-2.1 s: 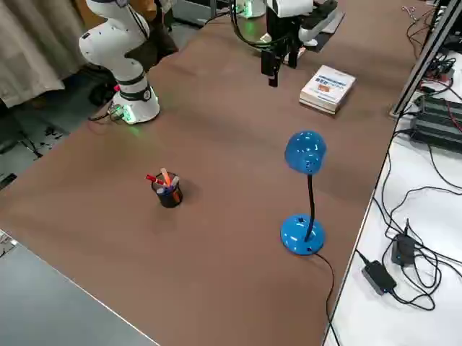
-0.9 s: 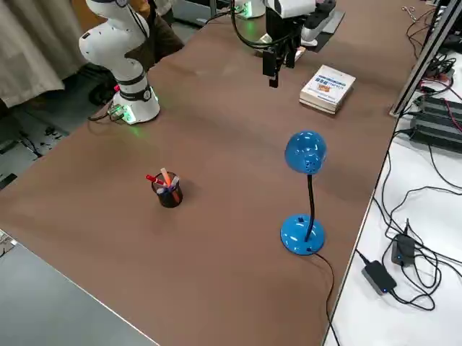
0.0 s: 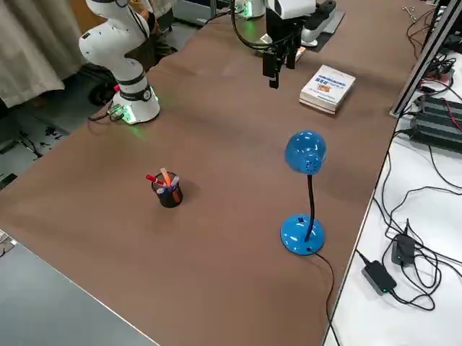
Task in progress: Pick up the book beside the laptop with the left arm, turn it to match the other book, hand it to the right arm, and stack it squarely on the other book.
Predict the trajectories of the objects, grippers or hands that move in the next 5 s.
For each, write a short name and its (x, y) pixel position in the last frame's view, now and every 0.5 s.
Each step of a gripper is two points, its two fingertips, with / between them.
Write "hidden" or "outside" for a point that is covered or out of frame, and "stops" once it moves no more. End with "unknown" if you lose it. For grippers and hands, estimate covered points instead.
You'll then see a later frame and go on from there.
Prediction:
book with colorful green and pink cover: (284, 45) (284, 45) (284, 45) (284, 45) (285, 46) (286, 46) (289, 46) (295, 47) (304, 45) (313, 42) (332, 30)
robot's left gripper: outside/(298, 2) (279, 27)/(281, 30) (277, 30)/(279, 34) (275, 32)/(276, 36) (273, 34)/(274, 38) (273, 38)/(274, 41) (276, 40)/(276, 42) (282, 40)/(282, 41) (288, 37)/(289, 38) (299, 30)/(299, 31) (316, 14)/(317, 16)
robot's right gripper: (275, 87)/(290, 69) (275, 88)/(290, 70) (272, 90)/(288, 72) (273, 90)/(288, 72) (274, 90)/(288, 72) (274, 89)/(288, 71) (274, 90)/(288, 72) (271, 92)/(286, 74) stops

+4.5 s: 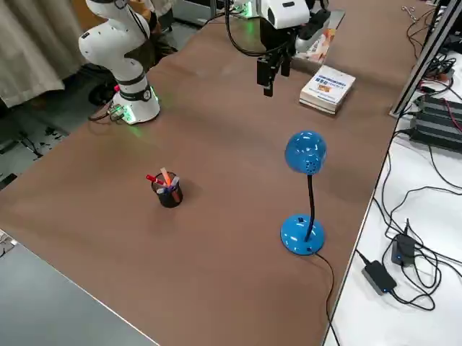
book with colorful green and pink cover: (313, 42) (332, 30) (346, 22) (343, 31) (340, 39) (337, 48) (335, 57) (335, 64) (335, 70) (333, 73) (331, 75)
robot's left gripper: (299, 30)/(299, 31) (316, 14)/(317, 16) (338, 8)/(339, 10) (348, 12)/(349, 14) (347, 20)/(349, 23) (336, 34)/(338, 37) (337, 45)/(340, 47) (343, 49)/(346, 51) (343, 56)/(345, 58) (341, 59)/(344, 60) (340, 60)/(343, 61)
robot's right gripper: (269, 95)/(285, 76) (270, 95)/(285, 76) (269, 95)/(284, 76) (268, 94)/(284, 76) (267, 95)/(283, 77) (268, 95)/(283, 77) (274, 93)/(289, 74) (282, 108)/(296, 88) (296, 100)/(300, 94) (307, 78)/(307, 77) (318, 62)/(318, 62)

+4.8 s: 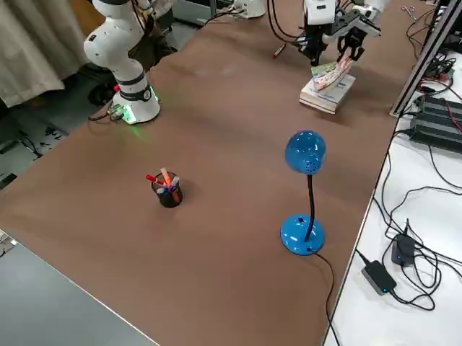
book with colorful green and pink cover: (331, 74) (331, 77) (331, 79) (331, 81) (331, 81) (331, 81) (331, 82) stops
robot's left gripper: (340, 60)/(343, 61) (337, 57)/(348, 62) (337, 55)/(351, 62) (343, 35)/(355, 41) outside/(374, 0) outside outside outside outside stops
robot's right gripper: (315, 65)/(315, 65) (322, 65)/(323, 65) (328, 68)/(329, 68) (329, 72)/(330, 72) (340, 72)/(341, 71) (342, 79)/(342, 79) (342, 85)/(342, 84) (342, 85)/(342, 85) (340, 87)/(340, 87) stops

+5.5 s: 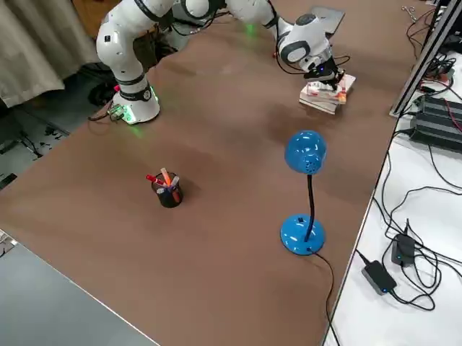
robot's right gripper: (336, 89)/(336, 89) (335, 89)/(335, 89) (333, 90)/(333, 90) (332, 90)/(332, 90) (331, 90)/(331, 90) (333, 79)/(333, 79) (339, 68)/(339, 68) (338, 74)/(338, 74) (340, 75)/(341, 75) (344, 76)/(344, 76) (345, 77)/(345, 77)

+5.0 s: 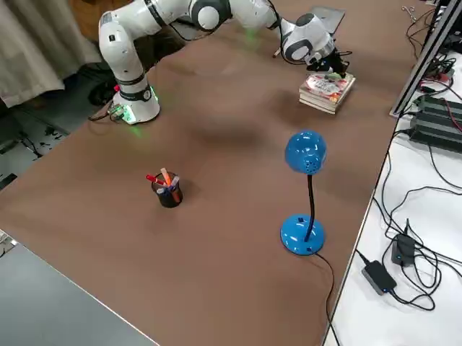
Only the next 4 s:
robot's right gripper: (345, 77)/(345, 77) (346, 76)/(347, 76) (347, 75)/(348, 75) (356, 52)/(357, 52) (353, 61)/(357, 60) (338, 54)/(355, 49) (330, 67)/(345, 58) (315, 73)/(333, 57) (290, 76)/(309, 60)

